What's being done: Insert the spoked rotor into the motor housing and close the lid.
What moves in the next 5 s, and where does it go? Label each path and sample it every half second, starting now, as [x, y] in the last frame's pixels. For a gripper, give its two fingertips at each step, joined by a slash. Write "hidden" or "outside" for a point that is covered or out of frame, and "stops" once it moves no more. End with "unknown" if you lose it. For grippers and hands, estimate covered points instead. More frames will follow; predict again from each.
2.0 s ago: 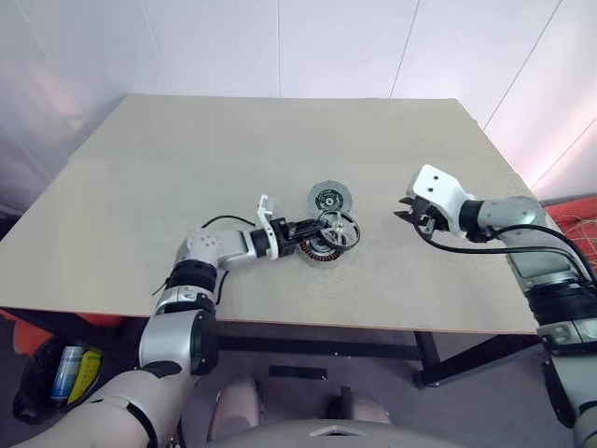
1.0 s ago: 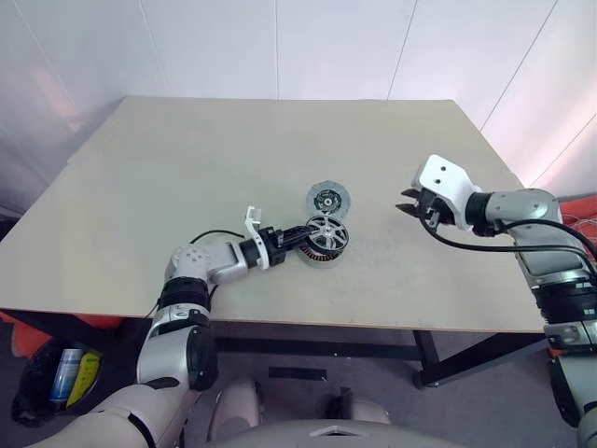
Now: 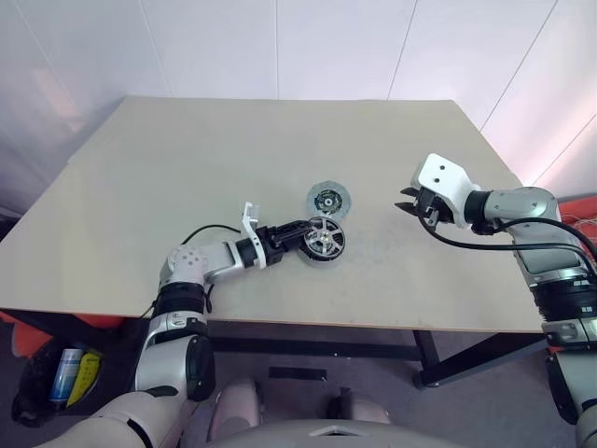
round grey motor lid: [329, 201] [341, 207] stops
left gripper: [311, 223]/[308, 231] [280, 203]/[276, 211] [269, 194]/[265, 201] [266, 192]/[263, 198] [265, 191]/[262, 197] [264, 190]/[261, 196] [278, 198]/[275, 203] [282, 203]/[279, 208] stops
right gripper: [394, 203]/[399, 191] [379, 204]/[384, 191] [338, 223]/[342, 216] [318, 243]/[321, 240] [321, 241]/[324, 237] [325, 238]/[327, 234] [337, 263]/[331, 231] [337, 283]/[315, 245] [337, 285]/[314, 248] [339, 284]/[316, 247] [343, 287]/[320, 251]

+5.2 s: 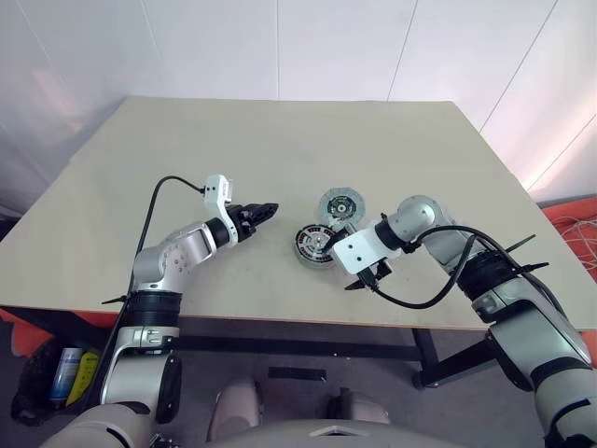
spoked metal rotor: [317, 244] [315, 244] [314, 242] [312, 242] [311, 242] [311, 242] [311, 242] [311, 242] [309, 243] [308, 242] [308, 235]
round motor housing: [317, 246] [315, 246] [314, 245] [312, 245] [311, 245] [311, 245] [311, 245] [311, 245] [309, 246] [308, 245] [307, 238]
round grey motor lid: [342, 208] [340, 207] [337, 205] [329, 203] [332, 203] [334, 204] [334, 204] [334, 204] [326, 202] [319, 204] [329, 216]
right gripper: [344, 289]/[322, 252] [333, 281]/[309, 245] [338, 262]/[327, 247] [340, 260]/[329, 245] [341, 275]/[316, 242] [343, 278]/[317, 245] [340, 271]/[321, 244] [335, 265]/[322, 245] [332, 262]/[321, 246] [327, 257]/[320, 246] [318, 250]/[316, 239]

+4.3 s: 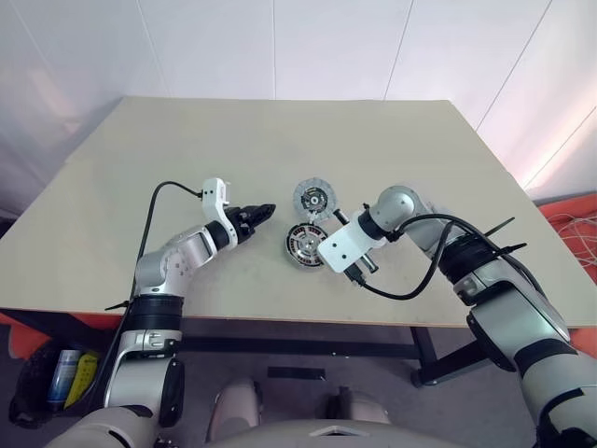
spoked metal rotor: [308, 245] [308, 238] [309, 231] [304, 221] [292, 231] [287, 237] stops
round motor housing: [308, 247] [307, 241] [307, 234] [301, 224] [291, 233] [287, 240] stops
round grey motor lid: [314, 199] [325, 211] [335, 223] [340, 230] stops
left gripper: [276, 204]/[273, 209] [277, 207]/[274, 212] [278, 209]/[275, 215] [274, 211]/[271, 216] [264, 208]/[261, 214] [258, 207]/[255, 213] [272, 210]/[270, 216] [294, 219]/[291, 224] [290, 229]/[287, 233] stops
right gripper: [330, 259]/[322, 249] [321, 253]/[318, 242] [312, 246]/[314, 235] [293, 232]/[299, 225] [279, 239]/[284, 232] [259, 241]/[264, 234] [328, 201]/[342, 186] [367, 185]/[379, 174] [374, 178]/[384, 169] [371, 199]/[380, 190] [367, 228]/[375, 218]

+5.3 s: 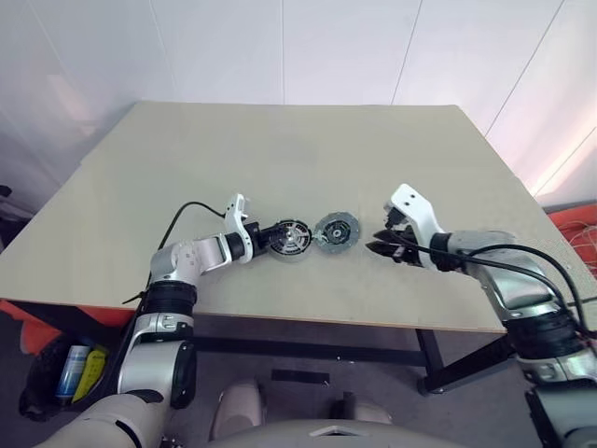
round grey motor lid: [337, 232] [333, 228] [312, 219] [296, 212] [304, 214] [323, 224] [323, 224] [321, 224] [307, 221] [297, 222] [293, 228]
left gripper: [286, 228]/[284, 233] [287, 226]/[284, 232] [282, 225]/[280, 230] [273, 224]/[271, 229] [273, 223]/[271, 229] [297, 224]/[293, 229] [295, 226]/[291, 232] [292, 224]/[289, 230] [277, 220]/[274, 226] [273, 220]/[271, 225] [260, 217]/[257, 221]
right gripper: [365, 245]/[372, 235] [346, 228]/[349, 225] [318, 217]/[321, 214] [306, 222]/[309, 219] [313, 224]/[316, 220] [332, 218]/[334, 215] [347, 209]/[349, 206] [334, 212]/[337, 209] [305, 214]/[308, 211] [301, 212]/[304, 209] [302, 221]/[306, 218]

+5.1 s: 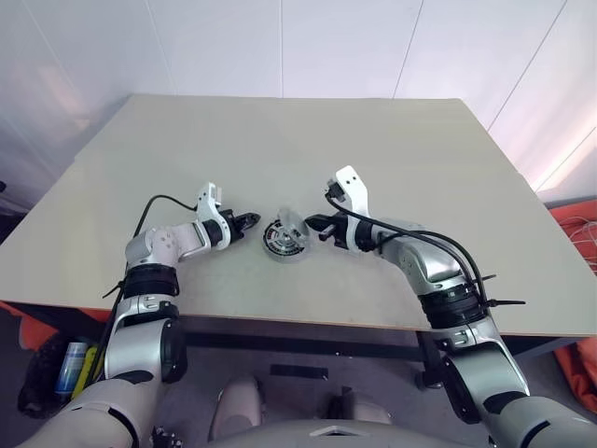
round grey motor lid: [293, 226] [292, 225] [286, 233] [287, 236] stops
left gripper: [261, 216]/[258, 220] [261, 212]/[258, 217] [250, 211]/[247, 216] [249, 209]/[246, 213] [259, 207]/[255, 213] [256, 210]/[253, 216] [248, 214]/[245, 219] [231, 217]/[229, 222] stops
right gripper: [304, 221]/[307, 218] [298, 223]/[301, 220] [287, 227]/[289, 225] [292, 209]/[295, 206] [295, 229]/[300, 217] [282, 240]/[294, 219] [269, 245]/[287, 216] stops

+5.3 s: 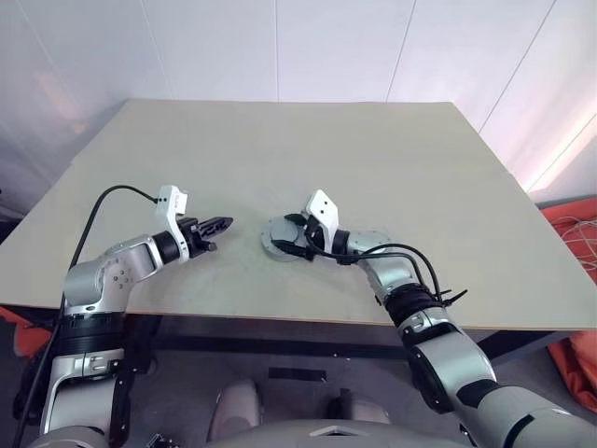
left gripper: [233, 218]/[230, 223] [259, 220]/[255, 225] [292, 222]/[289, 226] [295, 223]/[292, 227] [294, 225]/[292, 229] [295, 223]/[292, 228] [294, 220]/[291, 225] [289, 219]/[286, 223] [283, 217]/[280, 221] [279, 215]/[276, 220] [276, 214]/[273, 218]
right gripper: [271, 242]/[284, 217] [272, 242]/[284, 217] [273, 242]/[285, 217] [274, 244]/[289, 217] [294, 237]/[312, 208] [323, 221]/[335, 204] [317, 224]/[327, 228] [296, 232]/[315, 245] [279, 230]/[299, 247] [274, 225]/[294, 242] [279, 224]/[298, 239]

